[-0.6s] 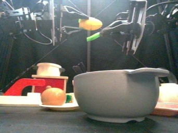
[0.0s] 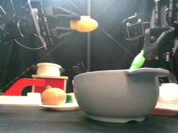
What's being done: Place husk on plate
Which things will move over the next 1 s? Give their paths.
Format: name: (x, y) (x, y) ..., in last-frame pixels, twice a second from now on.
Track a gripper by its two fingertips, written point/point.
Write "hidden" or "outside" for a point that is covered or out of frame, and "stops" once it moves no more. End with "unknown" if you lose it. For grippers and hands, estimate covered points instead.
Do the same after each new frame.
green corn husk: (137, 61) (163, 97) (159, 106)
yellow toy corn cob: (84, 24) (89, 16) (90, 17)
left gripper: (80, 18)/(76, 30) (84, 9)/(80, 26) (85, 10)/(81, 26)
right gripper: (144, 56)/(146, 57) (164, 88)/(167, 89) (155, 78)/(159, 78)

